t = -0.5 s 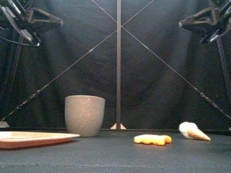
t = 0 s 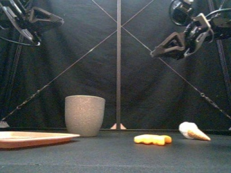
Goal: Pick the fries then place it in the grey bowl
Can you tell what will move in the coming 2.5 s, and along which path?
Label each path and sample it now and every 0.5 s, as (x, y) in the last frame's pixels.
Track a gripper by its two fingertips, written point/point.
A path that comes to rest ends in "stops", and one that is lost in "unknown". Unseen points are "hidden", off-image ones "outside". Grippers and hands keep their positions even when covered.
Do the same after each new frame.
left gripper: (64, 21)/(63, 23) (64, 23)/(64, 26) (65, 29)/(64, 31) (65, 31)/(64, 33) (65, 34)/(64, 36) (65, 36)/(64, 38)
right gripper: (151, 53)/(152, 56) (139, 67)/(140, 77) (151, 102)/(154, 103) (158, 113)/(152, 114) (165, 124)/(150, 124) (171, 135)/(148, 135)

